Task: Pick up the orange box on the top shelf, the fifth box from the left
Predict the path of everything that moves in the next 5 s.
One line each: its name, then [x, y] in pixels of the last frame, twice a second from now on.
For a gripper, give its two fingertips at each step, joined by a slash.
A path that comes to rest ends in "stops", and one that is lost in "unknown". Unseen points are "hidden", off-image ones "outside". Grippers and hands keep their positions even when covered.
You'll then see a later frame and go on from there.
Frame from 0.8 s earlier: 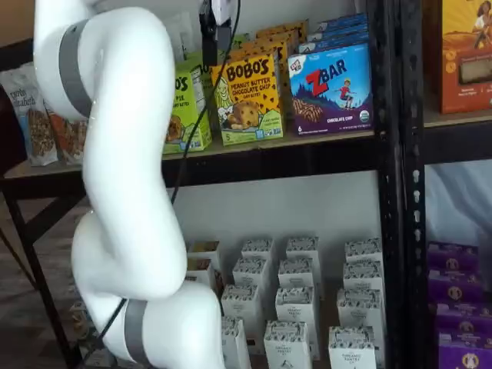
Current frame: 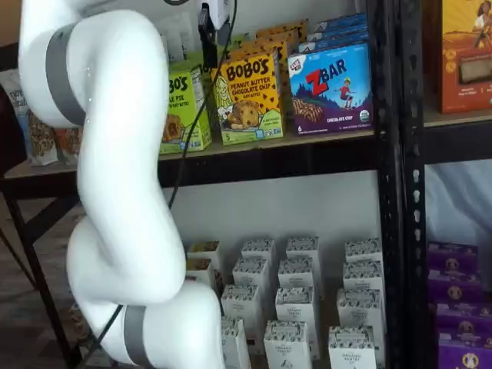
gripper: [212, 64]/[224, 44] [224, 65]/[235, 44] [234, 66]/[244, 45] [235, 72]/[245, 52] [234, 82]/[243, 62] [234, 88]/[244, 69] [234, 91]/[244, 73] [237, 89]/[244, 73] [237, 87]/[244, 74] [236, 88]/[242, 75] [234, 87]/[238, 79]

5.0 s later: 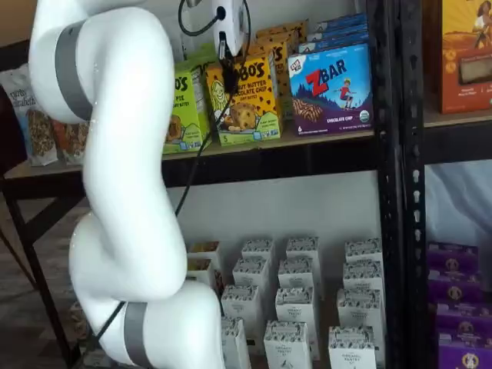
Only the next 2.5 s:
orange Bobo's peanut butter chocolate chip box: [244, 98] [242, 99] [240, 98] [234, 96] [227, 95] [219, 96]
gripper: [234, 87]/[238, 79] [233, 88]/[236, 82] [231, 85]/[234, 80] [227, 85]/[230, 79] [213, 78]/[217, 72] [205, 80]/[209, 74]

